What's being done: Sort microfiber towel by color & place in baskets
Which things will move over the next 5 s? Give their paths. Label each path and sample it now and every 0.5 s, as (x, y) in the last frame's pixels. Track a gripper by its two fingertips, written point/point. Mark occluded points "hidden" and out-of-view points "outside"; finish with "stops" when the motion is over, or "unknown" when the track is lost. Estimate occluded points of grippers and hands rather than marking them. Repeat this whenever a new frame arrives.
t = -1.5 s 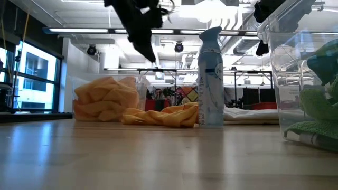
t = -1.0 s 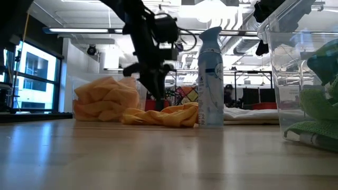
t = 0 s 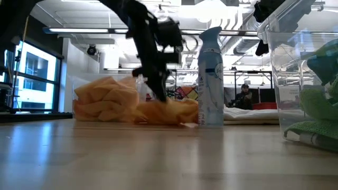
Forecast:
orange microfiber towel: (164, 112) (146, 89) (129, 66) (117, 72) (114, 85) (112, 93) (113, 93) (114, 89) stops
robot's left gripper: (164, 103)/(164, 103) (157, 40)/(157, 40) (128, 26)/(128, 26) (111, 66)/(111, 66) (115, 88)/(115, 88) (112, 109)/(112, 109) (115, 110)/(118, 109) (114, 86)/(118, 84) (116, 62)/(119, 60) (134, 34)/(134, 34) (125, 54)/(125, 54)
robot's right gripper: (257, 55)/(257, 55) (257, 55)/(257, 55) (257, 55)/(257, 55) (254, 53)/(254, 53) (252, 53)/(252, 53) (252, 53)/(252, 53) (252, 53)/(252, 53) (252, 53)/(252, 53) (253, 53)/(253, 53) (257, 55)/(257, 55) (281, 65)/(281, 65)

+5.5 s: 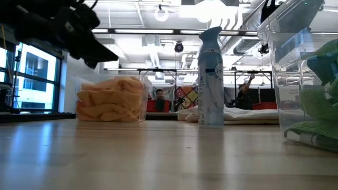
robot's left gripper: (118, 58)/(118, 58) (97, 45)/(97, 45) (87, 45)/(87, 45) (79, 39)/(79, 39) (80, 44)/(80, 44) stops
robot's right gripper: (274, 63)/(274, 63) (272, 63)/(272, 63) (268, 61)/(268, 61) (267, 61)/(267, 61) (262, 70)/(262, 70) (246, 75)/(246, 75) (257, 55)/(257, 55) (266, 34)/(266, 34) (271, 34)/(271, 34) (268, 46)/(268, 46) (268, 46)/(268, 46)

